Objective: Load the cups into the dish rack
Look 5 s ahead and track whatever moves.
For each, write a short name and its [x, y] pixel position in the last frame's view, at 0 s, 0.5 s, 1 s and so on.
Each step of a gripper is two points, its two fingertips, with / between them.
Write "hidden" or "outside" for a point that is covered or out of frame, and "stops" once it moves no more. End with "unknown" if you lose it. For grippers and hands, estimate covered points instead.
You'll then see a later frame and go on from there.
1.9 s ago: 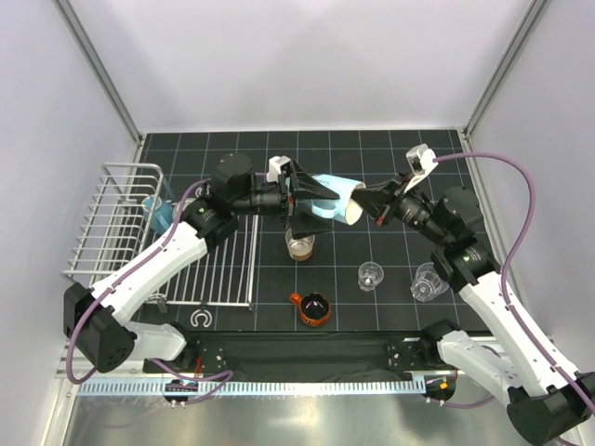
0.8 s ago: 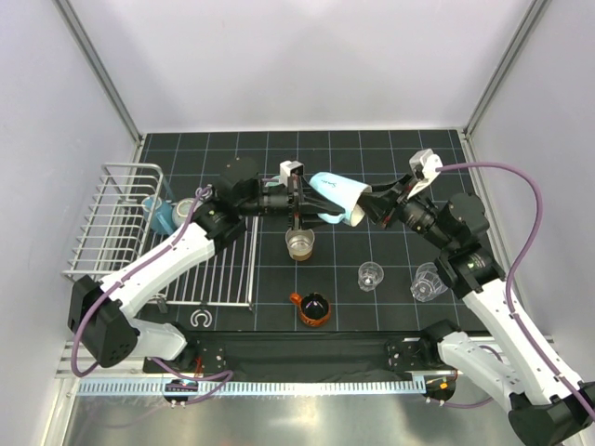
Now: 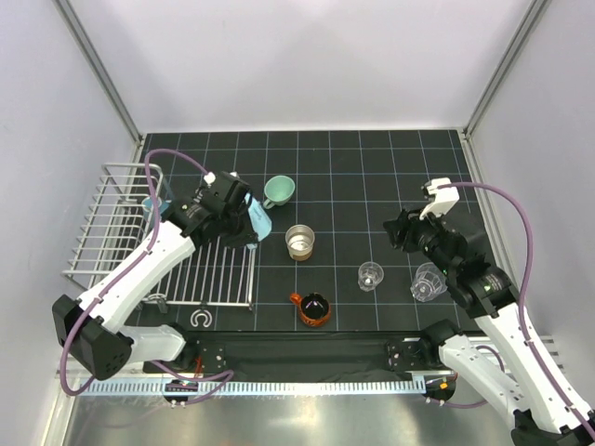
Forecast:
light blue faceted mug: [253, 219] [238, 216] [233, 214] [227, 215] [223, 215] stops
robot's left gripper: [253, 241]/[256, 240] [234, 231]/[238, 230] [229, 225]/[232, 225] [221, 232]/[224, 231] [220, 231]/[223, 230] [216, 237]/[230, 233] [212, 240]/[232, 233] [202, 232]/[231, 218] [207, 228]/[234, 212] [193, 232]/[222, 219] [185, 246]/[217, 238]
robot's right gripper: [385, 222]/[401, 220] [387, 224]/[402, 222] [390, 227]/[406, 226] [385, 226]/[401, 225] [378, 227]/[393, 225] [375, 227]/[390, 225] [375, 230]/[390, 229] [361, 221]/[377, 221] [327, 190]/[349, 194] [294, 185]/[317, 187] [288, 190]/[302, 191]

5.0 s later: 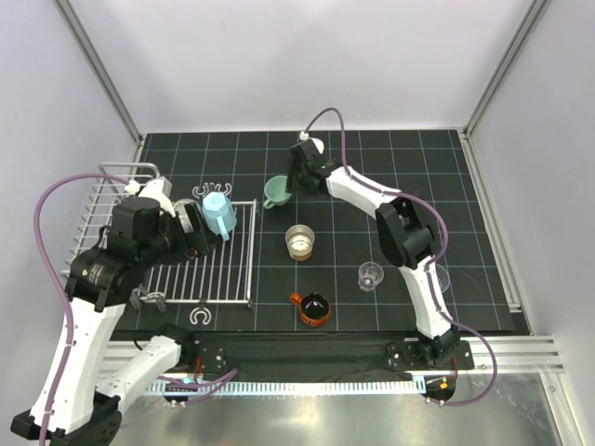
mint green teacup: [279, 190] [285, 193] [322, 191] [335, 184] [336, 171] [334, 168] [336, 166] [304, 194] [240, 238] [199, 257] [187, 257]
robot's left gripper: [185, 246]/[217, 238] [196, 250]/[226, 242] [250, 227]/[268, 211] [303, 197]/[304, 184] [312, 195]/[311, 184] [330, 191]/[329, 184] [331, 188]/[331, 188] [315, 203]/[315, 202] [230, 257]/[231, 257] [195, 268]/[197, 268] [182, 273]/[183, 272]
robot's right gripper: [288, 190]/[302, 192] [293, 193]/[293, 193] [340, 169]/[341, 169] [350, 182]/[350, 182] [350, 163]/[350, 163] [345, 164]/[345, 164] [347, 162]/[347, 162] [355, 188]/[376, 194] [368, 220]/[392, 227] [360, 222]/[383, 230] [356, 221]/[379, 228]

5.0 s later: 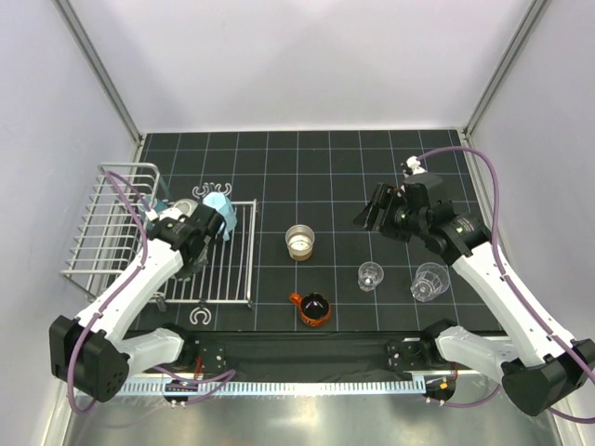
mint green teacup: [187, 257] [182, 252] [180, 250] stops
orange mug with black interior: [313, 309] [313, 309] [313, 309] [313, 309] [313, 309] [313, 309] [313, 308] [313, 304] [313, 300] [314, 264] [324, 225]
robot's left gripper: [182, 273]/[183, 272] [179, 264]/[180, 263] [180, 259]/[181, 258] [176, 264]/[184, 259] [176, 263]/[194, 252] [186, 261]/[207, 245] [209, 253]/[230, 238] [230, 245]/[249, 230] [238, 238]/[256, 222] [256, 236]/[271, 216] [293, 233]/[302, 204]
robot's right gripper: [356, 221]/[379, 228] [354, 220]/[376, 227] [355, 224]/[376, 231] [356, 227]/[377, 233] [355, 229]/[377, 235] [348, 238]/[371, 244] [320, 285]/[345, 284] [319, 300]/[340, 298] [324, 303]/[329, 302] [326, 264]/[328, 263] [342, 216]/[343, 215]

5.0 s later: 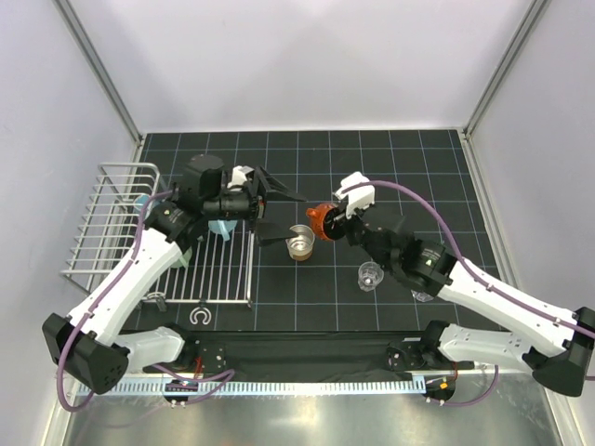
orange mug with black interior: [325, 221] [341, 205] [344, 205] [347, 221] [342, 224] [345, 221] [347, 218] [336, 214] [290, 209] [241, 226] [211, 247]
robot's left gripper: [298, 232]/[305, 200] [319, 246]/[326, 208] [324, 237]/[327, 207] [323, 244]/[326, 207] [332, 236]/[336, 205] [342, 240]/[346, 219] [345, 232]/[346, 228] [345, 228]/[345, 223] [304, 222]/[305, 218] [243, 243]/[246, 242] [206, 271]/[209, 270]
robot's right gripper: [342, 210]/[344, 210] [355, 190]/[356, 189] [358, 192]/[359, 192] [359, 207]/[361, 206] [355, 209]/[356, 207] [357, 205]/[359, 203] [357, 204]/[358, 203] [357, 201]/[368, 192] [368, 205]/[395, 193] [375, 219]/[402, 211] [371, 223]/[398, 216]

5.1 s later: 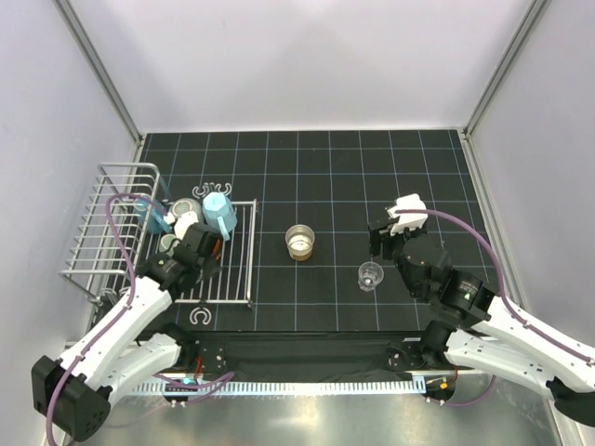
robot's left gripper: [207, 266]/[210, 265] [210, 263]/[214, 261] [210, 268]/[214, 266] [203, 274]/[220, 265] [196, 265]/[223, 251] [197, 246]/[224, 230] [213, 244]/[239, 230] [234, 239]/[256, 228] [263, 229]/[285, 224] [272, 241]/[293, 238] [282, 245]/[287, 245]
robot's right gripper: [370, 224]/[397, 217] [362, 226]/[388, 218] [361, 226]/[387, 219] [359, 229]/[385, 221] [331, 238]/[364, 225] [312, 227]/[336, 220] [300, 232]/[324, 226] [313, 230]/[339, 227] [338, 233]/[370, 231] [350, 247]/[383, 247] [359, 247]/[389, 248]

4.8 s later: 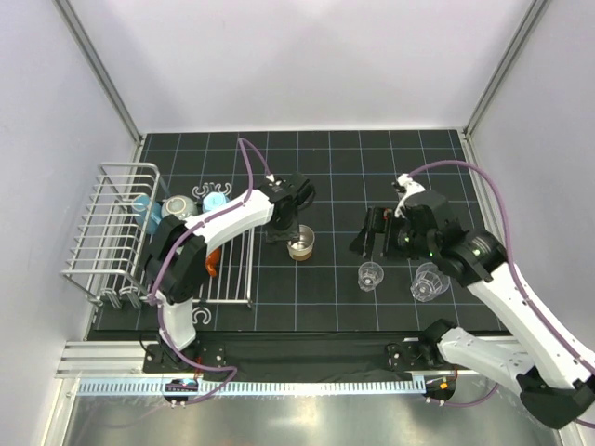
cream and brown metal tumbler: [299, 242] [300, 245] [292, 201] [278, 194] [272, 181] [273, 180] [264, 182] [250, 203] [240, 226] [234, 247] [236, 247]
robot's left gripper: [278, 244]/[291, 243] [287, 244]/[288, 244] [280, 204]/[280, 204] [260, 194]/[260, 194] [256, 185]/[256, 185] [259, 186]/[259, 186] [253, 191]/[256, 190] [196, 235]/[214, 226] [174, 251]/[194, 244] [174, 265]/[197, 263] [166, 273]/[191, 272]
robot's right gripper: [353, 246]/[384, 248] [348, 252]/[378, 252] [326, 227]/[352, 223] [298, 195]/[310, 201] [287, 173]/[289, 190] [276, 168]/[276, 188] [268, 171]/[268, 186] [256, 185]/[268, 190] [225, 238]/[244, 228] [221, 249]/[240, 236] [226, 248]/[246, 235]

